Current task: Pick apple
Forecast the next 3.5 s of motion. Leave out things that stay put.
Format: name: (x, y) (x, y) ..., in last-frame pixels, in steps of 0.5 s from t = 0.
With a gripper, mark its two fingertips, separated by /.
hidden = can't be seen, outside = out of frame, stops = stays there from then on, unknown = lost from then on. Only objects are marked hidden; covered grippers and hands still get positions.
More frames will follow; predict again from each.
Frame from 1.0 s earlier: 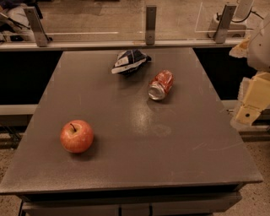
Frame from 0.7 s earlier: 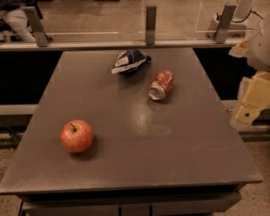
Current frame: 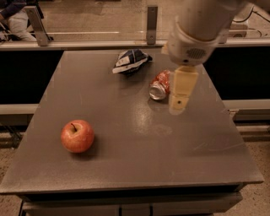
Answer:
red apple: (77, 136) (77, 136) (77, 136) (77, 136) (77, 136) (77, 137) (78, 139) (91, 128)
robot gripper: (175, 112)/(163, 51) (131, 119)/(114, 63) (109, 132)/(86, 80) (101, 150)/(74, 99) (97, 158)/(71, 109) (93, 159)/(70, 116) (89, 153)/(70, 126) (103, 144)/(82, 112)

